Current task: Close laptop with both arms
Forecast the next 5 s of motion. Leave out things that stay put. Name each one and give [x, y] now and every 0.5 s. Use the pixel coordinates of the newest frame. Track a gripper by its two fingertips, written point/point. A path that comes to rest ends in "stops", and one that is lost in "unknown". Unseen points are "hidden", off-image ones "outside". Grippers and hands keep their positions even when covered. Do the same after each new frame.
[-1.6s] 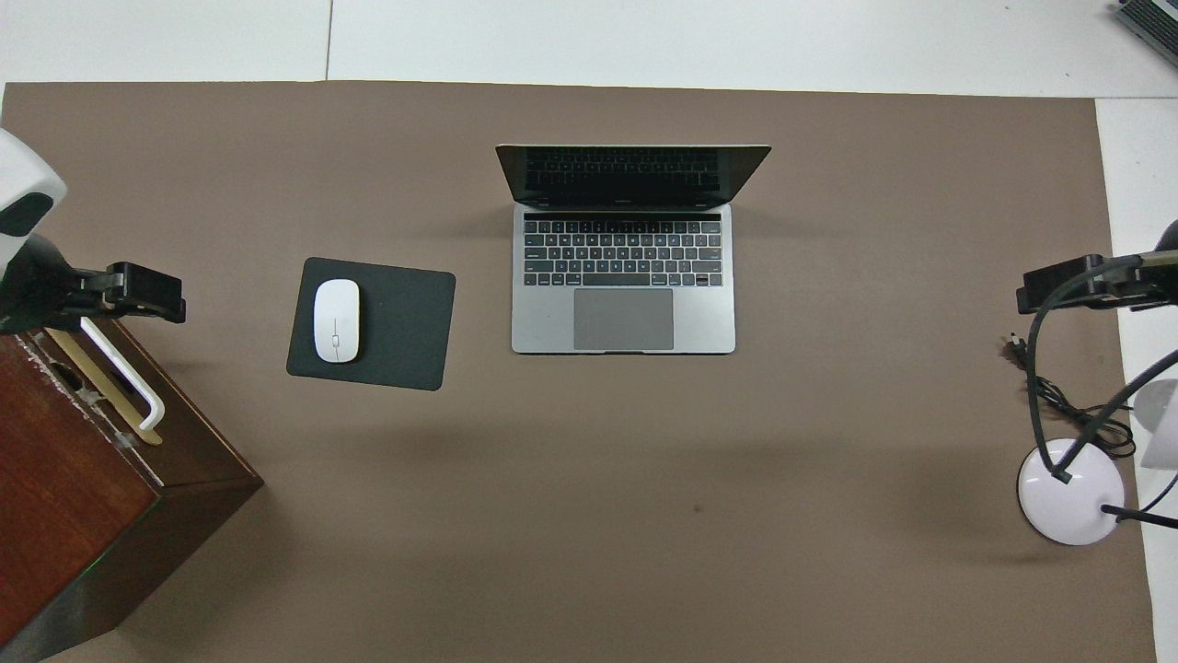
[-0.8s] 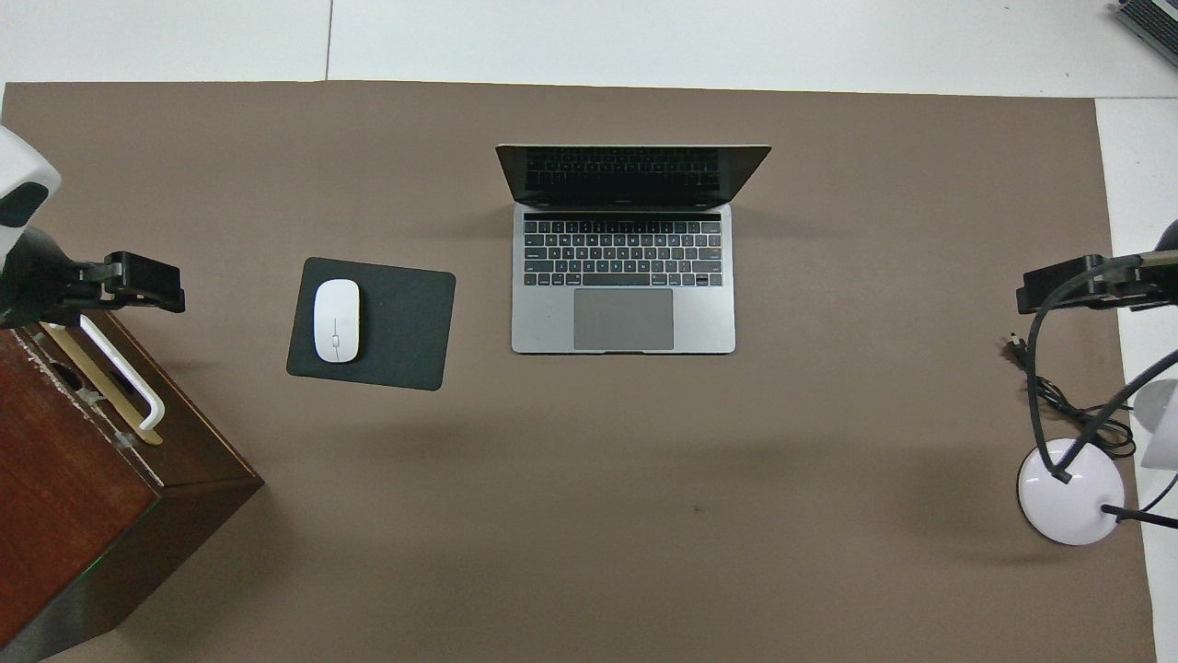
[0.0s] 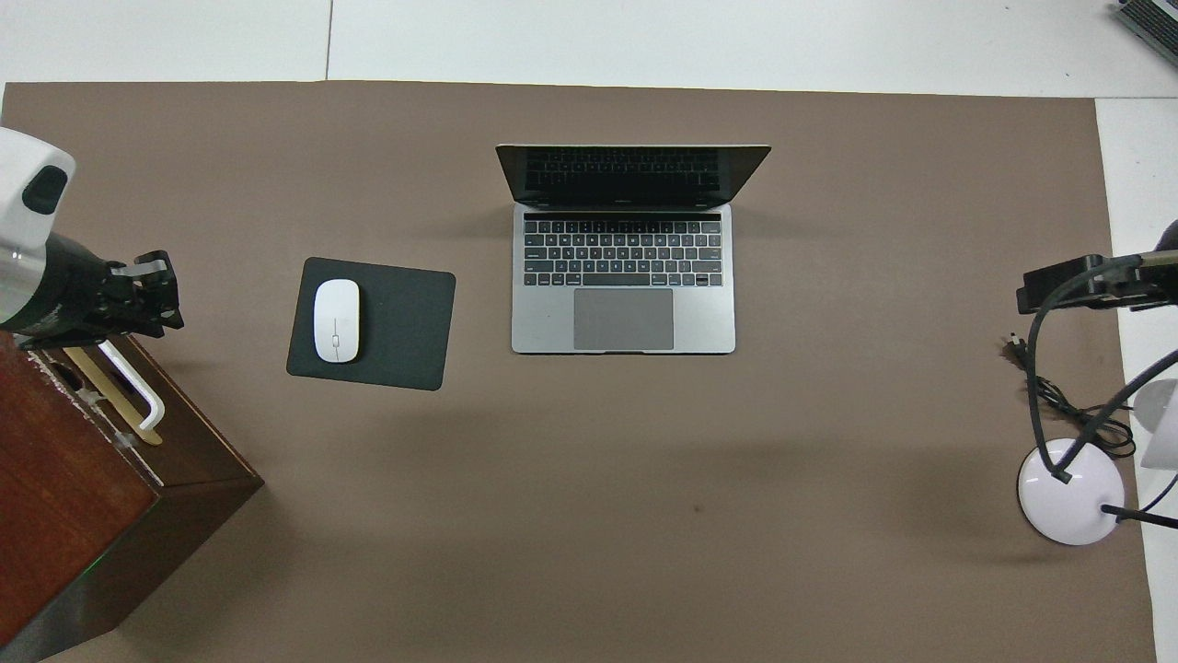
robot's left gripper: [175, 314]/[152, 325] [262, 314]/[262, 314] [325, 328]/[325, 328] [383, 321]/[383, 322] [414, 319]/[414, 319] [461, 328]/[461, 328] [495, 326]/[495, 326] [513, 313]/[513, 313] [532, 312]/[533, 313] [535, 322]/[536, 322] [536, 322]/[536, 322]
robot's right gripper: [1131, 298]/[1026, 300] [1129, 299]/[1024, 301] [1095, 287]/[1034, 297] [1062, 280]/[1060, 280] [1033, 238]/[1032, 238] [975, 201]/[974, 201] [909, 172]/[909, 172] [844, 154]/[843, 154] [794, 136]/[793, 136] [746, 100]/[745, 100] [699, 80]/[698, 80]

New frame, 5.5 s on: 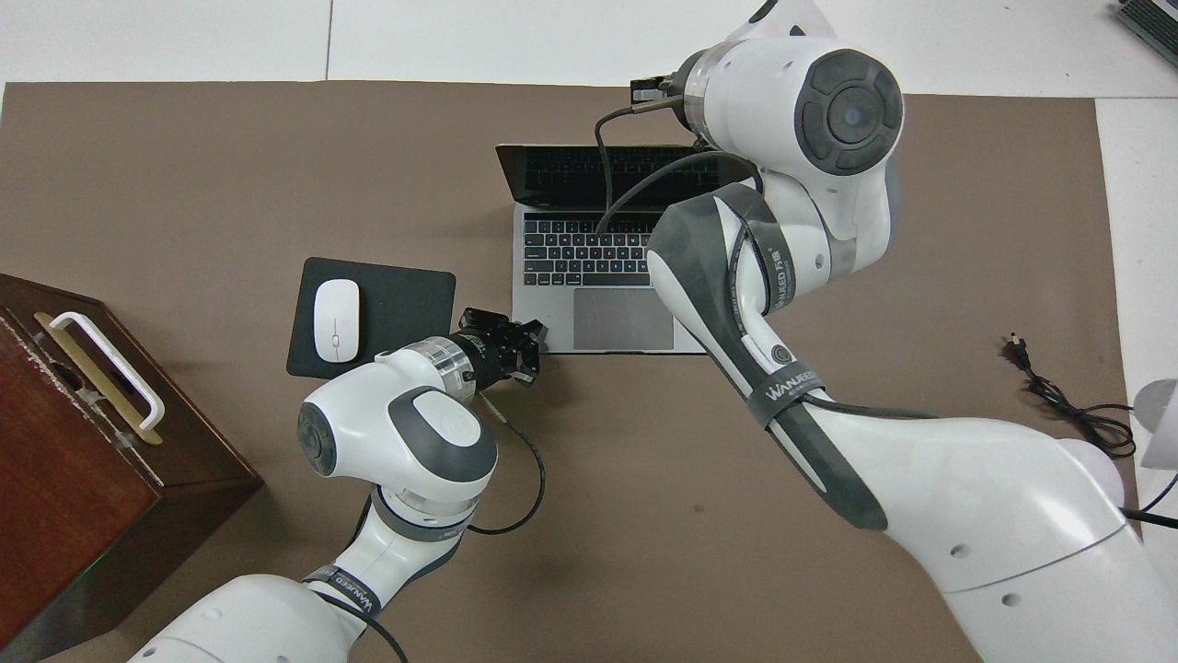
silver laptop: [628, 249] [628, 249] [628, 249] [628, 251] [628, 258] [628, 261] [628, 261] [628, 261] [627, 263] [626, 270] [626, 276]
robot's left gripper: [535, 322]/[536, 322] [533, 305]/[533, 305] [537, 303]/[537, 304] [549, 308]/[550, 308] [545, 288]/[545, 289] [550, 298]/[550, 299] [547, 316]/[547, 316] stops
robot's right gripper: [666, 84]/[666, 84] [651, 92]/[651, 92] [649, 102]/[649, 102] [646, 132]/[646, 132] [650, 158]/[650, 158] [651, 163]/[651, 163] [652, 162]/[651, 162] [652, 162]/[651, 162] [652, 163]/[651, 163] [653, 181]/[653, 181] [650, 197]/[649, 197]

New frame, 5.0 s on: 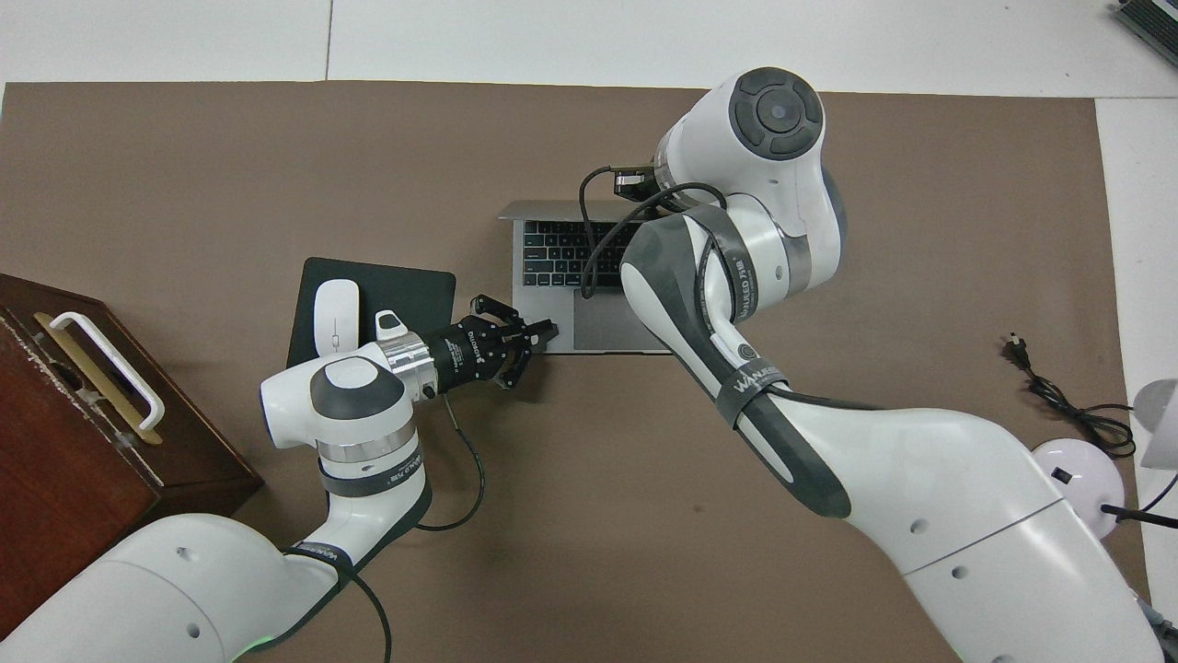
robot's right gripper: [650, 197]/[649, 197] [648, 214]/[647, 214] [649, 230]/[648, 230] [651, 237]/[650, 237] [648, 249]/[647, 249] [649, 258]/[648, 258] [650, 265]/[650, 265] [652, 269]/[651, 269] [653, 269]/[653, 269] [662, 240]/[661, 240] [729, 192]/[728, 192]

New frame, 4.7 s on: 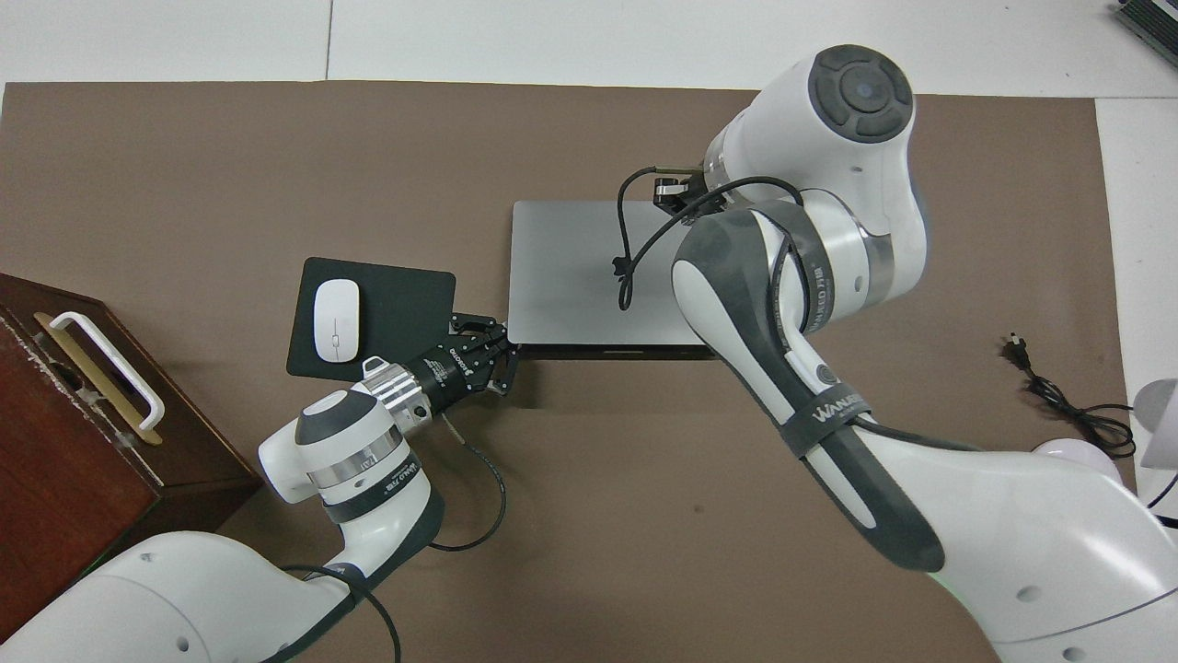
robot's left gripper: [528, 318]/[528, 319] [516, 320]/[516, 321] [498, 324]/[498, 325] [491, 307]/[491, 307] [495, 286]/[496, 287] [476, 231]/[476, 232] [470, 191]/[471, 191] [426, 150]/[426, 151] [348, 120]/[348, 121] [289, 161]/[289, 162] [233, 217]/[233, 218]
robot's right gripper: [688, 215]/[687, 215] [766, 178]/[766, 178] [847, 161]/[846, 161] [906, 167]/[905, 167] [978, 186]/[977, 186] [1001, 203]/[1000, 203] [1031, 227]/[1027, 228] [1111, 222]/[1026, 231] [1160, 242]/[1047, 249] [1141, 267]/[1032, 273] [1129, 272]/[1023, 278]

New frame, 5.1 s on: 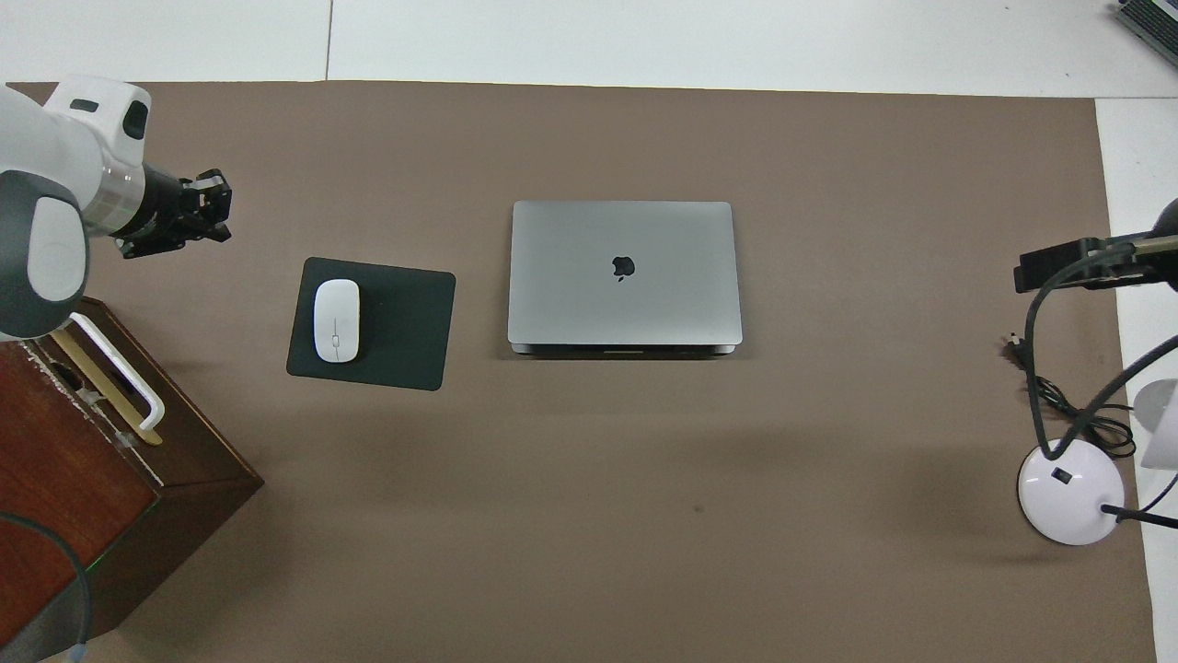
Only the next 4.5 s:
robot's left gripper: [218, 230]/[218, 230] [185, 274]/[171, 281] [208, 269]/[148, 299] [212, 258]/[136, 295] [201, 248]/[121, 283] [160, 285]/[67, 314] [176, 310]/[82, 331] [172, 310]/[76, 327] stops
robot's right gripper: [1130, 272]/[1023, 278] [1129, 274]/[1023, 279] [1136, 272]/[1033, 287] [1133, 274]/[1030, 287] [1106, 278]/[1007, 284] stops

